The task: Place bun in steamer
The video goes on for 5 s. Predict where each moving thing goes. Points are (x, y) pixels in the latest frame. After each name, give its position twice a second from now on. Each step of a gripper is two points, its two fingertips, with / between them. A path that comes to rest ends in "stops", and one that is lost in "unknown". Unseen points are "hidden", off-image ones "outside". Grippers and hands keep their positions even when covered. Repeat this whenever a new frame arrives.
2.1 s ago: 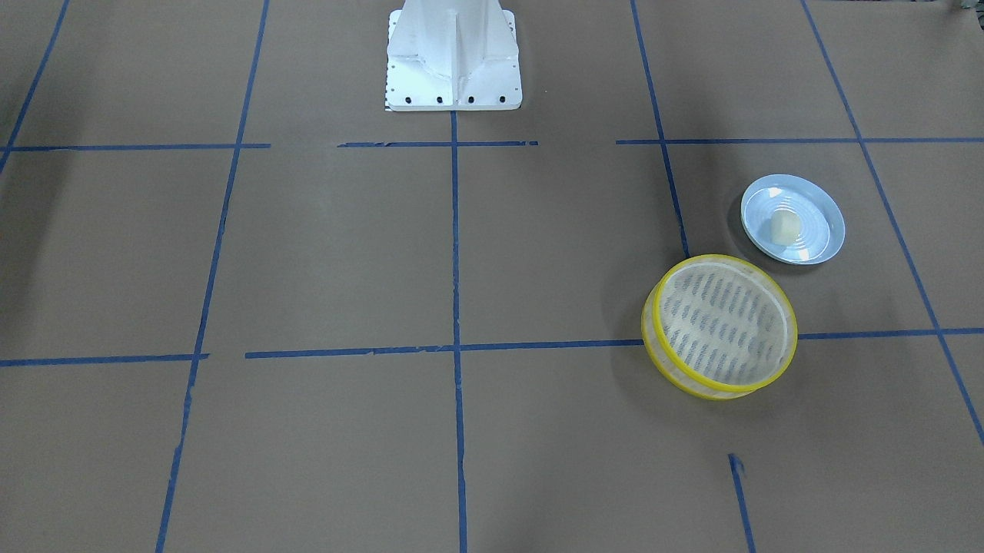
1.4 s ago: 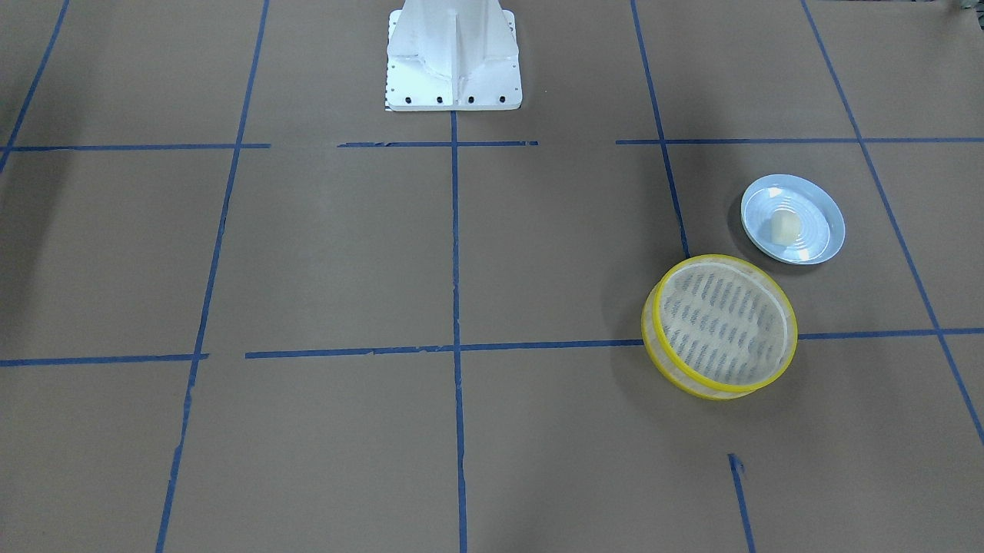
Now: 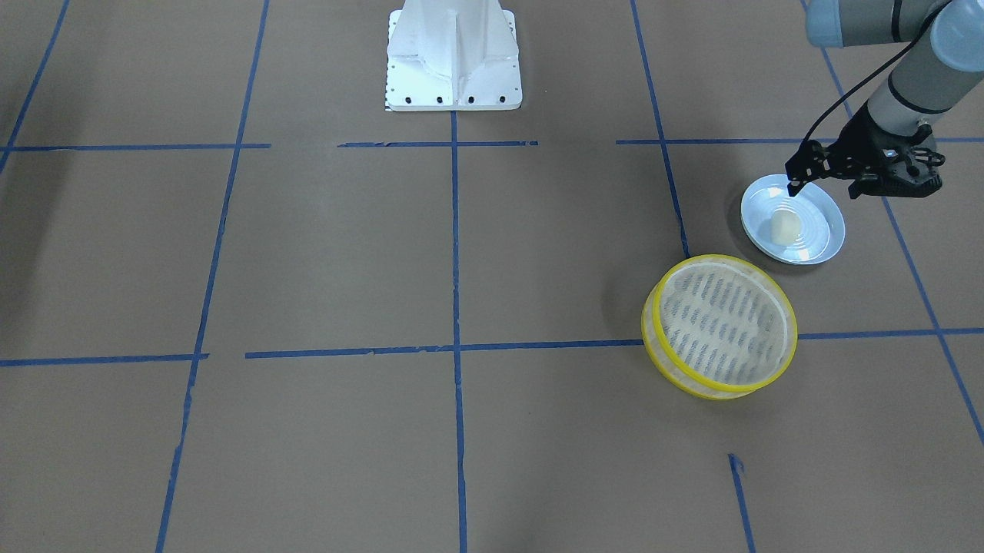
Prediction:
white bun: (784, 227) (784, 227) (784, 227) (784, 227) (784, 229) (785, 230) (786, 230) (787, 227) (795, 217) (822, 225) (849, 232)
robot's left gripper: (849, 195)/(792, 194) (843, 213)/(790, 212) (816, 215)/(766, 214) (807, 220)/(759, 220) (808, 226)/(764, 226) (805, 230)/(766, 229) (791, 230)/(779, 230) (789, 229)/(782, 229) (788, 207)/(781, 207) (838, 210)/(829, 210) (847, 227)/(835, 227)

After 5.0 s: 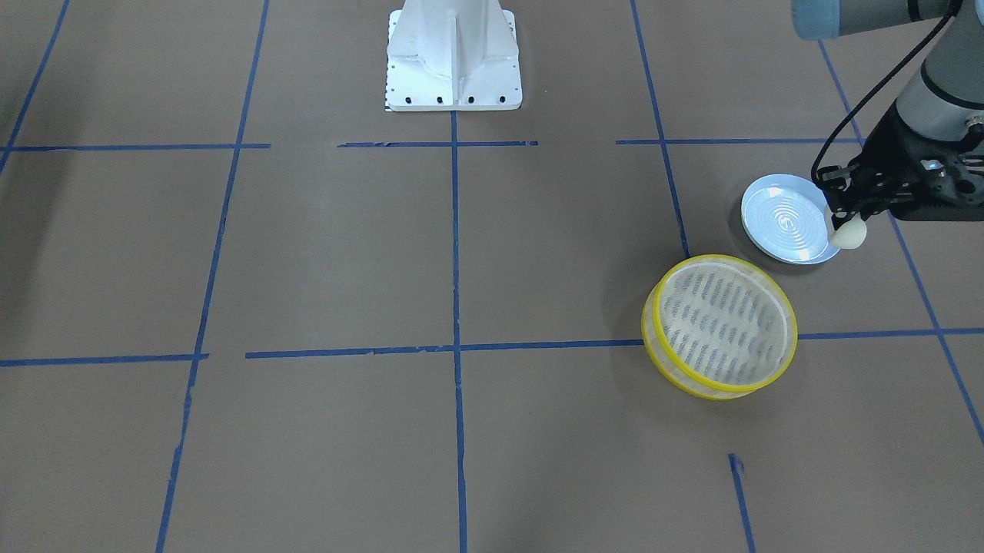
white bun: (849, 232) (775, 279) (746, 300) (726, 317) (713, 323) stops
robot's left gripper: (847, 227)/(835, 227) (767, 280)/(756, 279) (728, 308)/(719, 307) (728, 325)/(718, 324) (722, 327)/(710, 326) (746, 326)/(691, 322) (779, 310)/(716, 302) (950, 297)/(870, 285) outside outside outside

